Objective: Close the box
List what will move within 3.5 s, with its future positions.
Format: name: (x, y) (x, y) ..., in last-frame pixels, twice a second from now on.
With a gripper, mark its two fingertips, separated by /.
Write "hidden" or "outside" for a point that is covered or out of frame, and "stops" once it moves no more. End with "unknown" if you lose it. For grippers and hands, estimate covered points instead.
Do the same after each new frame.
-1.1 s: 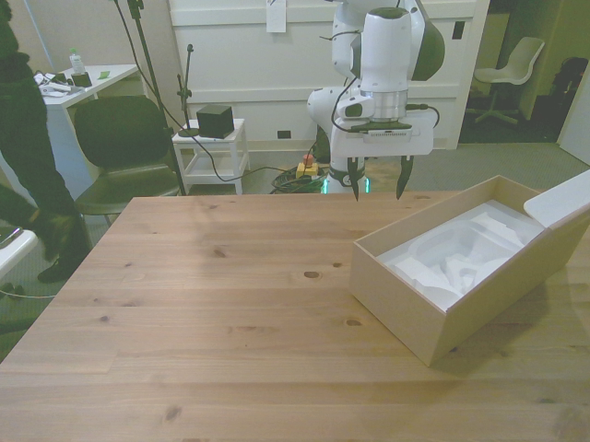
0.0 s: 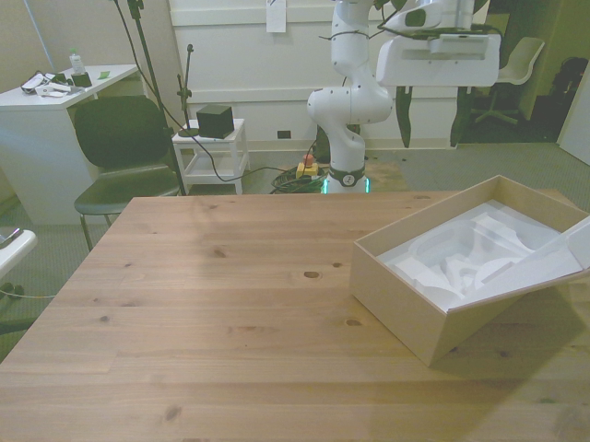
brown cardboard box with hinged lid: (478, 262) (478, 262) (478, 262) (478, 262) (478, 262) (479, 256) (480, 250) (480, 243)
gripper: (406, 147)/(448, 146) (461, 126)/(505, 131) (524, 105)/(565, 110) (576, 102)/outside outside outside outside (562, 177)/outside

